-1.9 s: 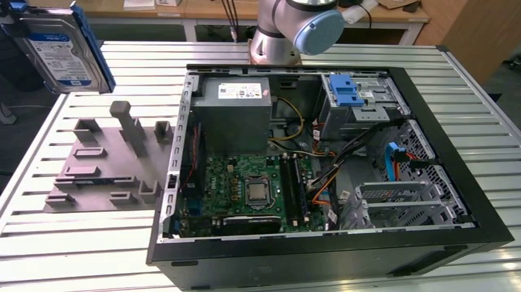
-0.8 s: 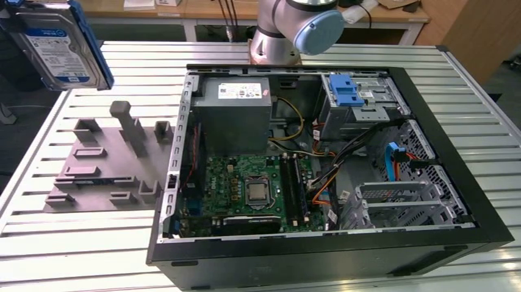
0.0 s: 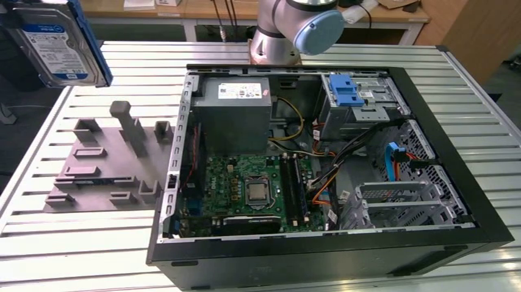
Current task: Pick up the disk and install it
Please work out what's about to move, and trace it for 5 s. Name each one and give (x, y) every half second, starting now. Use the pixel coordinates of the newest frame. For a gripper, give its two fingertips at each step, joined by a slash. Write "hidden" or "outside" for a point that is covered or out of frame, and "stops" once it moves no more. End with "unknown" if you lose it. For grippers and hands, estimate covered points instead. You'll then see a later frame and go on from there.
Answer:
hard disk in blue caddy: (59, 43) (57, 41) (56, 39) (54, 37) (53, 35) (52, 33) (50, 30) (49, 28) (48, 25) (46, 23) (44, 19)
robot gripper: (2, 13)/(17, 9) (1, 11)/(15, 7) (0, 8)/(14, 5) (0, 6)/(12, 3) (0, 4)/(11, 1) outside outside outside outside outside outside

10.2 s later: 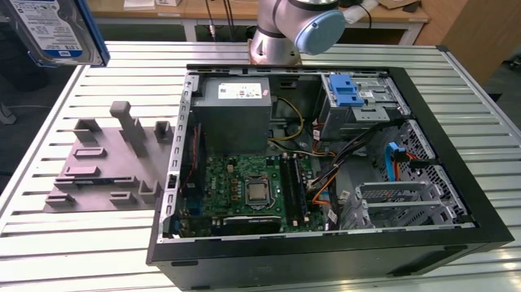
hard disk in blue caddy: (51, 19) (52, 19) (54, 19) (55, 19) (56, 19) (57, 19) (58, 19) (59, 19) stops

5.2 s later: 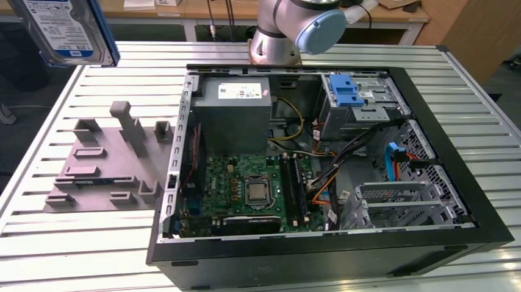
hard disk in blue caddy: (63, 19) (64, 19) (65, 19) (67, 19) (68, 19) (70, 19) (72, 19) (73, 19) (75, 19) stops

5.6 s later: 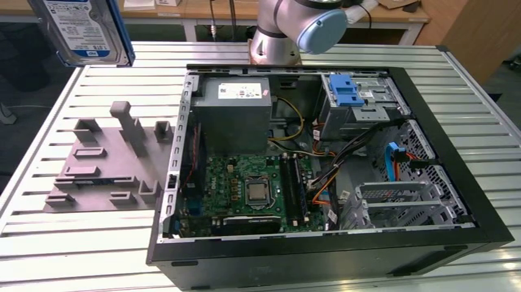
hard disk in blue caddy: (81, 19) (82, 19) (84, 19) (86, 19) (88, 19) (89, 19) (91, 19) stops

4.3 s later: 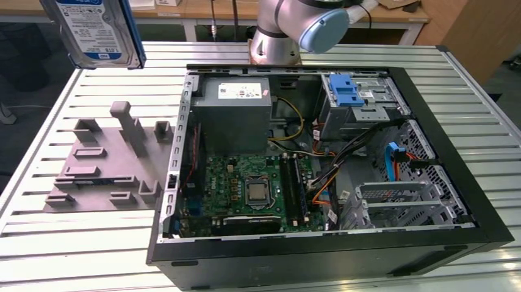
hard disk in blue caddy: (93, 21) (93, 21) (93, 21) (95, 21) (96, 21) (97, 21) (98, 21) (100, 21) stops

